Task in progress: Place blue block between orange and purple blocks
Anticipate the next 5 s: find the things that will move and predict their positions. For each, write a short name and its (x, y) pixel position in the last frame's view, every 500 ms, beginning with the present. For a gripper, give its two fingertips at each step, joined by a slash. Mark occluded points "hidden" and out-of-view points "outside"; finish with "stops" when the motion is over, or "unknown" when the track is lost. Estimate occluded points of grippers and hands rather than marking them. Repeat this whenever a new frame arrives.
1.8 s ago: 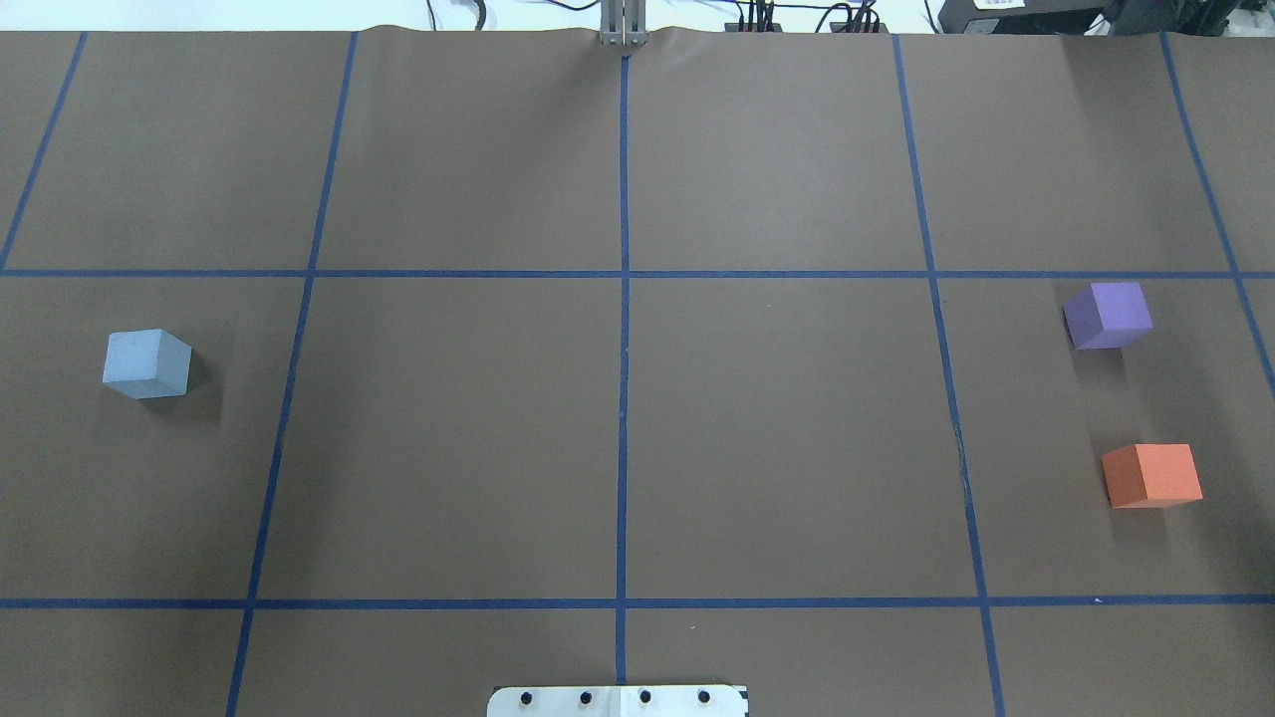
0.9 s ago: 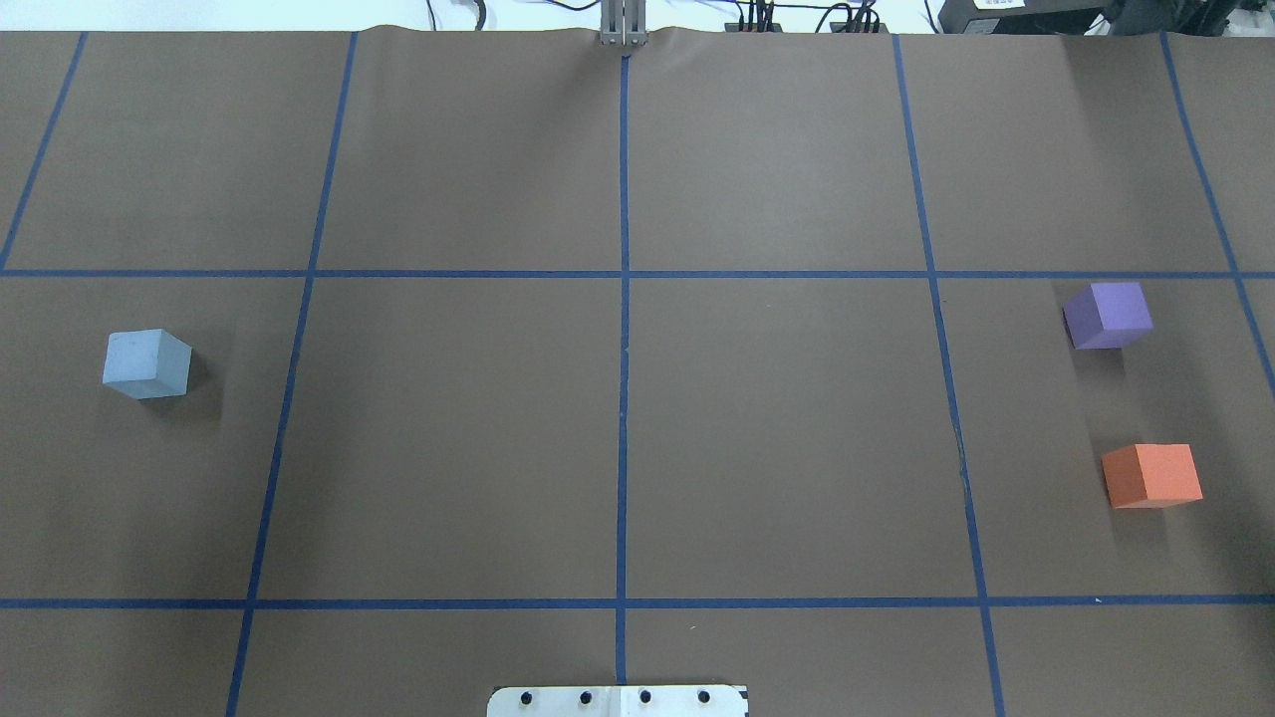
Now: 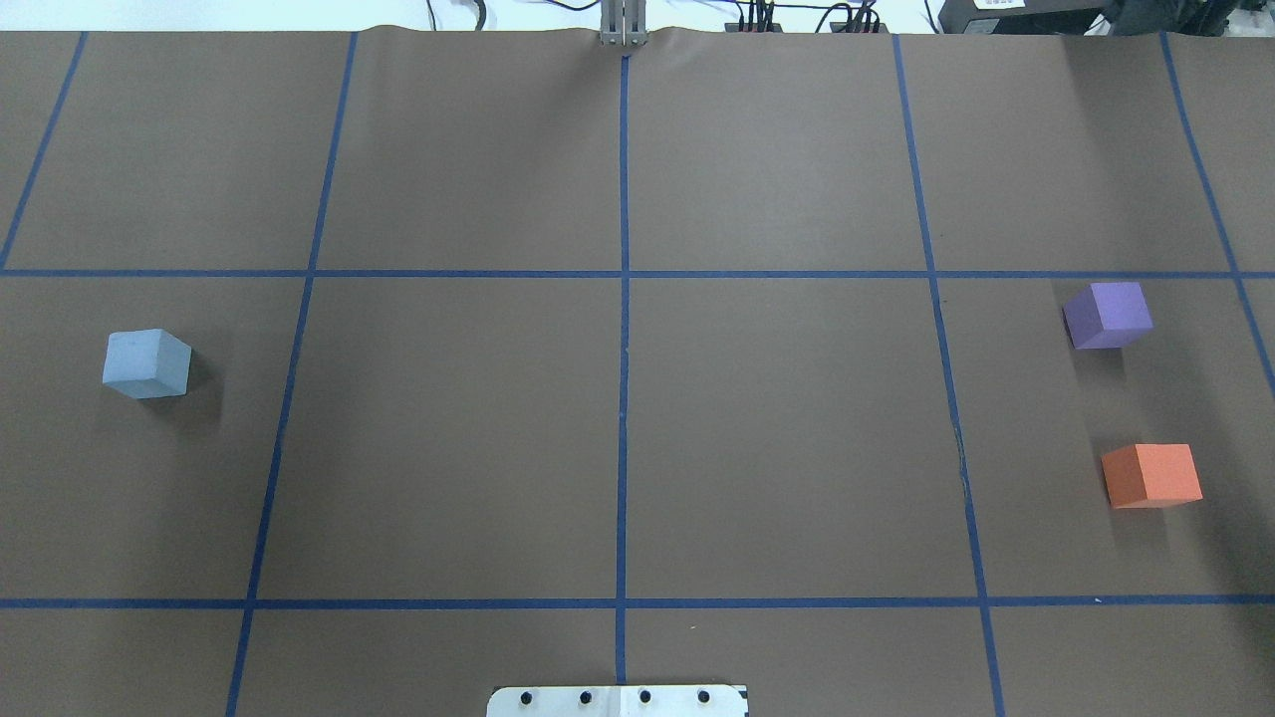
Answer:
light blue block: (147, 364) (147, 364) (147, 364) (147, 364) (147, 367) (147, 368) (147, 368) (147, 368) (147, 368) (162, 367) (205, 339)
robot's left gripper: outside outside/(68, 277) (96, 322)/(172, 320) (111, 344)/(187, 347) (112, 349)/(187, 355) (108, 348)/(183, 354) (96, 340)/(172, 349) (102, 346)/(178, 354) (111, 357)/(185, 365) (137, 359)/(189, 367) (211, 316)/(257, 322)

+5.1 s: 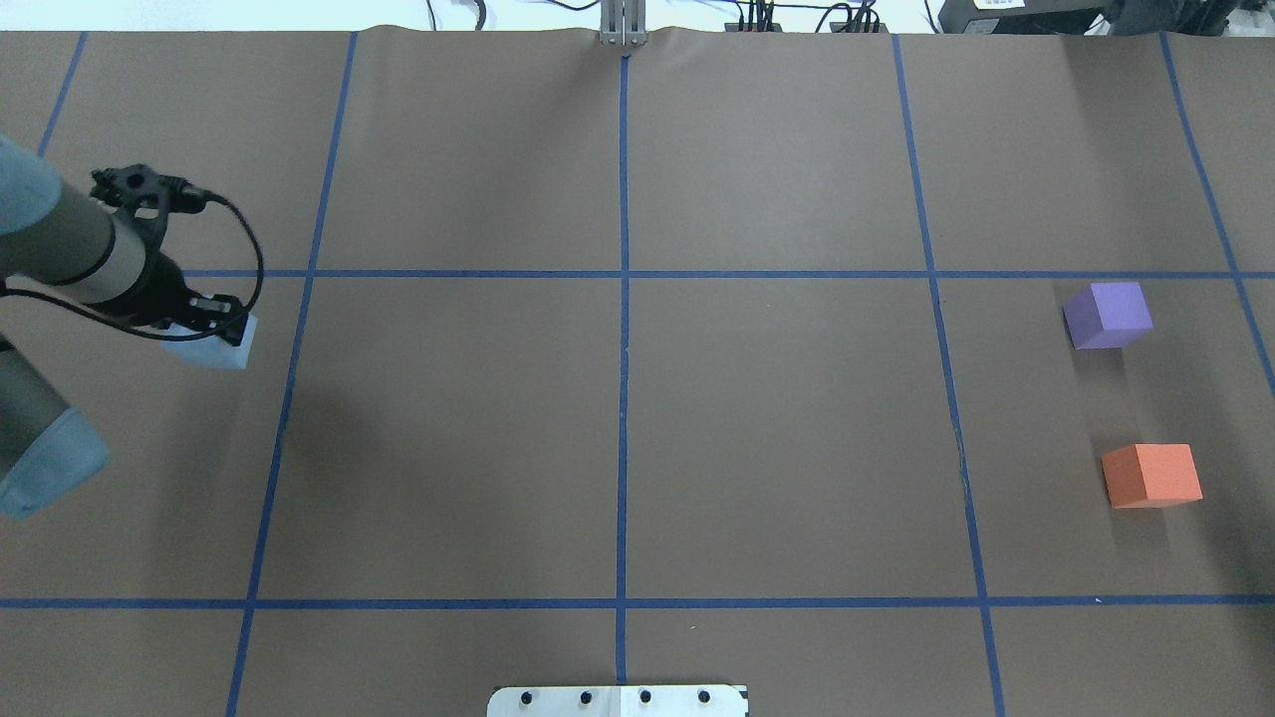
light blue block: (211, 335) (385, 347) (559, 358) (612, 379) stops
robot's left gripper: (232, 305)/(279, 312) (427, 297)/(475, 301) (559, 351)/(603, 355) (595, 379)/(643, 383) (585, 357)/(660, 364) (445, 226)/(532, 244) (151, 112)/(239, 147) outside/(24, 173) outside outside outside
robot's right gripper: outside outside outside outside outside (1262, 249)/outside (953, 235)/(1028, 240) (715, 281)/(800, 286) (620, 322)/(704, 326) (587, 357)/(666, 361) (579, 376)/(654, 377)

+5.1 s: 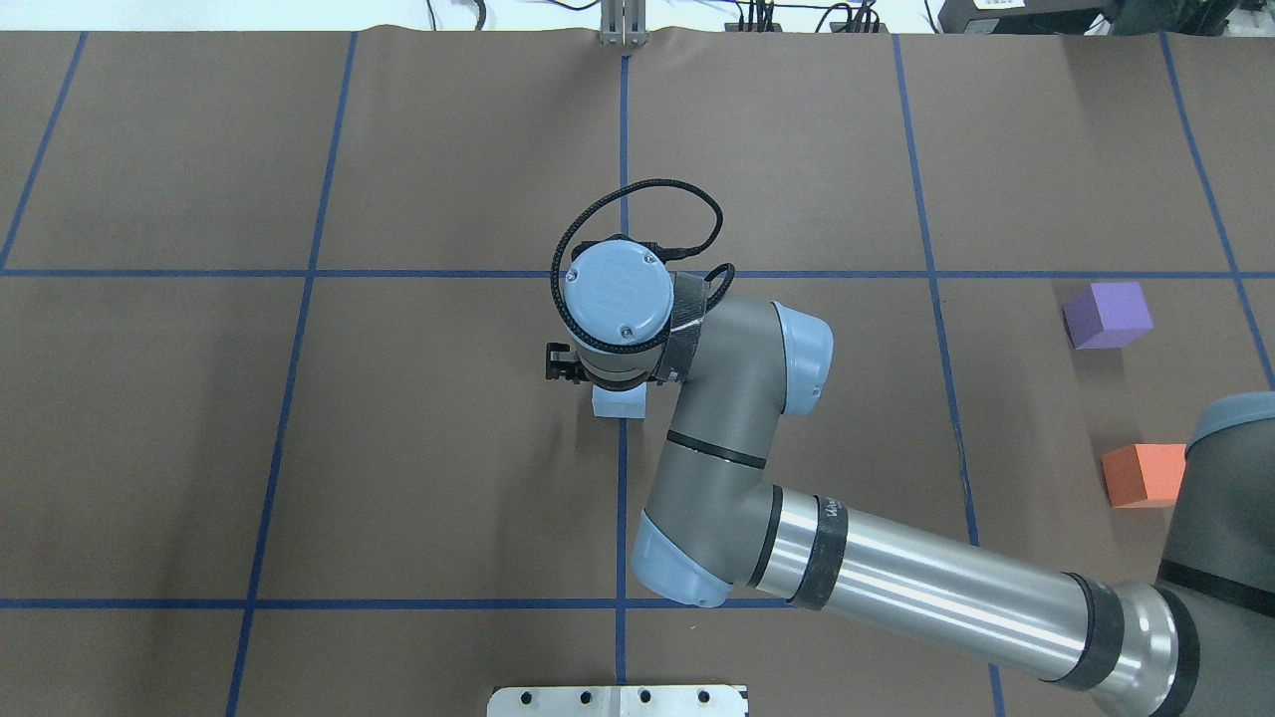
light blue block: (620, 384) (620, 384) (631, 375) (711, 326) (956, 287) (1054, 316) (1124, 354) (1146, 380) (1129, 388) stops
robot's right gripper: (580, 378)/(654, 378) (585, 385)/(657, 385) (599, 373)/(645, 373) (704, 315)/(749, 313) (924, 290)/(972, 282) (1088, 344)/(1133, 335) (1128, 376)/(1170, 369) (1126, 383)/(1167, 378) (1109, 389)/(1150, 386) (1098, 389)/(1142, 386) (1087, 380)/(1159, 375)

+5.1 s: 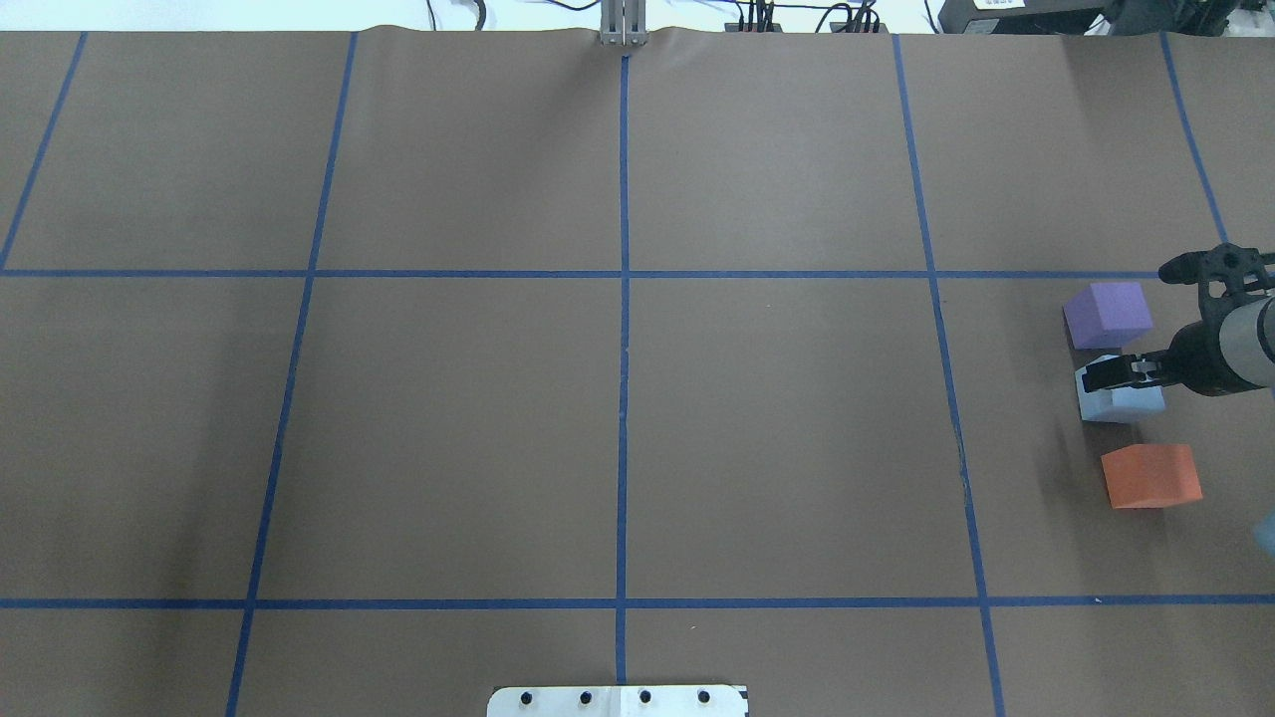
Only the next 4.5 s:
robot's right gripper: (1089, 376)/(1161, 371) (1170, 318)/(1245, 309) outside outside outside outside outside stops

